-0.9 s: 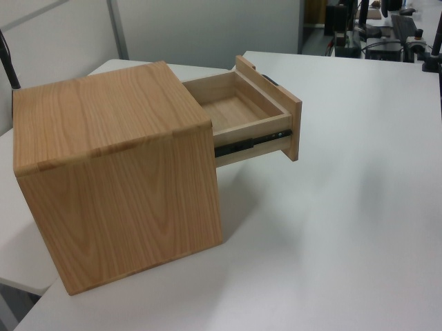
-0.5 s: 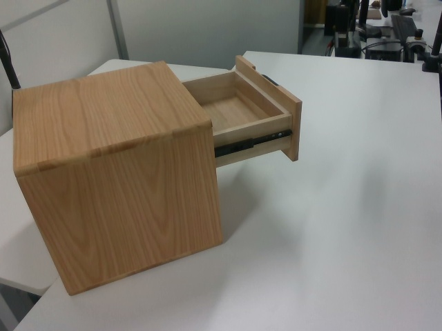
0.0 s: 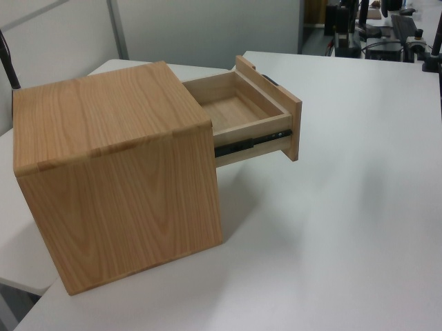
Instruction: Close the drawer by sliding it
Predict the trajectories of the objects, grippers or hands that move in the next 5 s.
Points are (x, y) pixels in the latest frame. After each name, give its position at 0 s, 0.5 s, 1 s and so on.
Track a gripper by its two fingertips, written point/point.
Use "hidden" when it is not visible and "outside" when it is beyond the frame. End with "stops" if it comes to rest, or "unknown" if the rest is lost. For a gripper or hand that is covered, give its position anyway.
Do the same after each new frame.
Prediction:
wooden drawer with black handle: (224, 115) (224, 115) (224, 115) (224, 115) (210, 119) (179, 125) (155, 131) (145, 133) stops
gripper: (350, 34)/(343, 48) (345, 49)/(344, 50) (336, 61)/(336, 62) (308, 91)/(308, 91) (276, 109)/(276, 109) (235, 115)/(235, 115) (206, 116)/(206, 116) (201, 112)/(201, 112) (197, 111)/(197, 112) (244, 106)/(244, 106) (316, 62)/(316, 62)

